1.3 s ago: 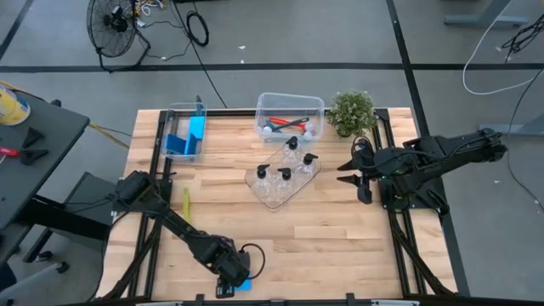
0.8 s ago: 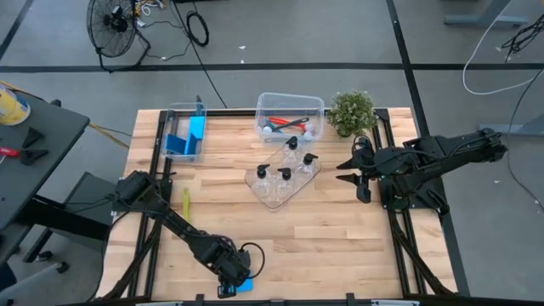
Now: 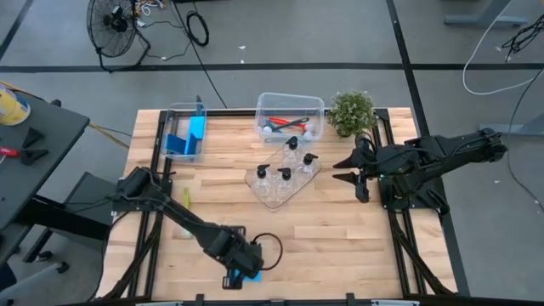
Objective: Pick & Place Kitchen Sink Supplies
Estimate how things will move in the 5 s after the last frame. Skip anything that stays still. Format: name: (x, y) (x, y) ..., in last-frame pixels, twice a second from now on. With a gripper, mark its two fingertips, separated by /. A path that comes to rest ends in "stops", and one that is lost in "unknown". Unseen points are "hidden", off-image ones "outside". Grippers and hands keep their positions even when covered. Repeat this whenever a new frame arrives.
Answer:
blue sponge: (247, 272) (233, 223) (218, 174) (204, 125) (195, 120) (186, 116) (180, 114) (178, 124) (178, 131) hidden hidden
robot's left gripper: (240, 264)/(240, 264) (239, 219)/(239, 219) (228, 177)/(228, 177) (196, 131)/(196, 131) (186, 122)/(186, 122) (175, 113)/(175, 113) (172, 110)/(172, 110) (167, 109)/(173, 111) (178, 119)/(189, 125) (190, 140)/(201, 146) (188, 176)/(199, 181)
robot's right gripper: (333, 176)/(334, 168) (331, 176)/(332, 167) (331, 176)/(332, 167) (331, 170)/(332, 161) (329, 164)/(330, 155) (323, 140)/(325, 132) (311, 137)/(312, 129) stops

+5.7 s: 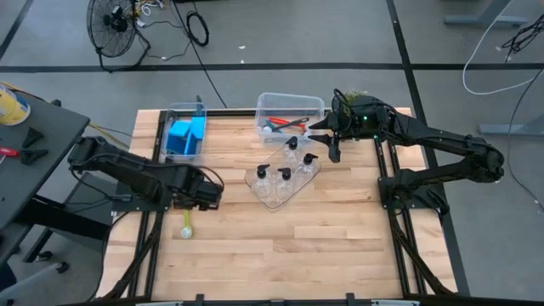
yellow-green dish brush: (186, 215) (186, 215) (185, 215) (182, 213) (182, 212) (183, 212) (186, 213) (198, 197) (213, 176) (227, 144) (240, 102)
robot's left gripper: (189, 208)/(201, 209) (183, 216)/(195, 216) (184, 222)/(196, 222) (177, 219)/(188, 219) (178, 217)/(189, 217) (175, 220)/(187, 220) (180, 221)/(186, 221) (194, 223)/(197, 223) (209, 196)/(212, 197) (224, 156)/(227, 157) (239, 112)/(242, 114)

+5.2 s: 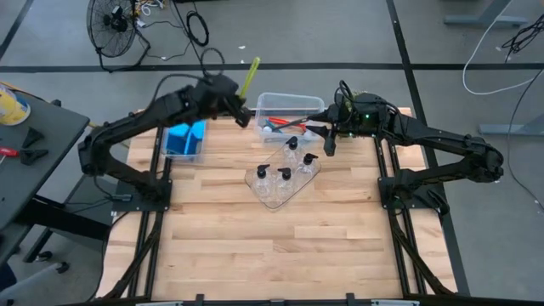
yellow-green dish brush: (246, 86) (258, 75) (276, 87) (286, 109) (290, 130) stops
robot's left gripper: (243, 99)/(246, 101) (256, 82)/(258, 84) (276, 98)/(278, 100) (282, 107)/(284, 110) (280, 108)/(284, 115) (283, 113)/(283, 113) (282, 121)/(282, 121) (278, 129)/(278, 129) (253, 133)/(253, 133) (244, 140)/(244, 140) (244, 143)/(244, 143)
robot's right gripper: (306, 126)/(308, 118) (309, 118)/(312, 110) (311, 112)/(315, 105) (312, 110)/(316, 103) (312, 110)/(316, 104) (311, 120)/(314, 113) (311, 121)/(312, 120) (319, 128)/(319, 128) (326, 143)/(326, 143) (327, 146)/(327, 146) (331, 167)/(331, 167)

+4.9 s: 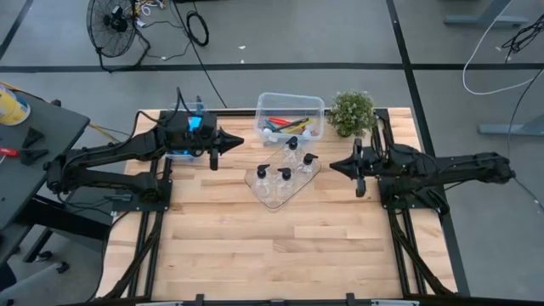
robot's left gripper: (244, 141)/(244, 141) (244, 143)/(244, 143) (244, 144)/(244, 144) (242, 143)/(242, 143) (242, 143)/(242, 143) (241, 143)/(241, 143) (241, 139)/(241, 139) (241, 139)/(241, 139) (241, 141)/(241, 141) (243, 148)/(243, 148) (234, 169)/(234, 169)
robot's right gripper: (330, 164)/(330, 164) (335, 173)/(335, 173) (336, 180)/(336, 180) (334, 183)/(334, 183) (334, 184)/(334, 184) (334, 184)/(334, 184) (338, 181)/(338, 181) stops

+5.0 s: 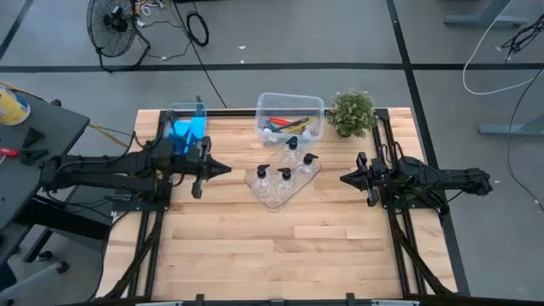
robot's left gripper: (233, 170)/(233, 170) (222, 187)/(222, 187) (216, 183)/(216, 183) (213, 185)/(213, 185) (212, 189)/(212, 189) (212, 185)/(212, 185) stops

